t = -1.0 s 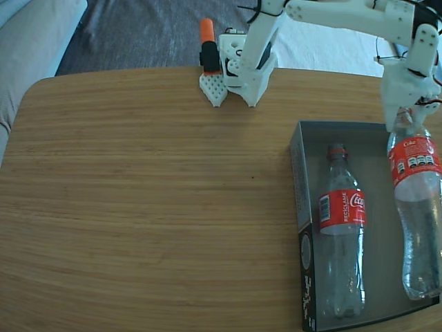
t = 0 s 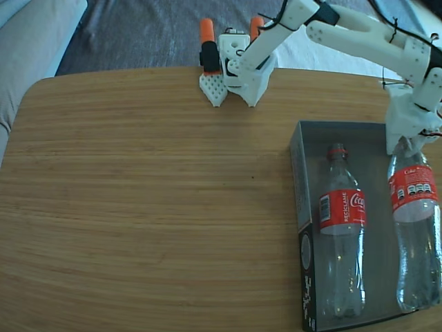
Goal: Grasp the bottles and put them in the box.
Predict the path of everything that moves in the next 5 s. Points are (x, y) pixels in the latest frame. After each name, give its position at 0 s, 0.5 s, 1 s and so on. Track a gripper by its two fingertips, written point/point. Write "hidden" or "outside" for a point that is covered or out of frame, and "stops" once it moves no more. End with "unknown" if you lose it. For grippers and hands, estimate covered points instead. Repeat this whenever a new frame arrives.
clear Coca-Cola bottle: (416, 225) (411, 225) (405, 225) (397, 228) (389, 228) (379, 228) (386, 228) stops
gripper: (393, 152)/(405, 153) (389, 153)/(401, 154) (383, 150)/(395, 151) (384, 148)/(418, 158) (391, 167)/(430, 181) (345, 223)/(390, 259) (256, 218)/(261, 237) (243, 183)/(245, 195) (236, 176)/(238, 186) (226, 161)/(226, 168) (228, 158)/(229, 165)

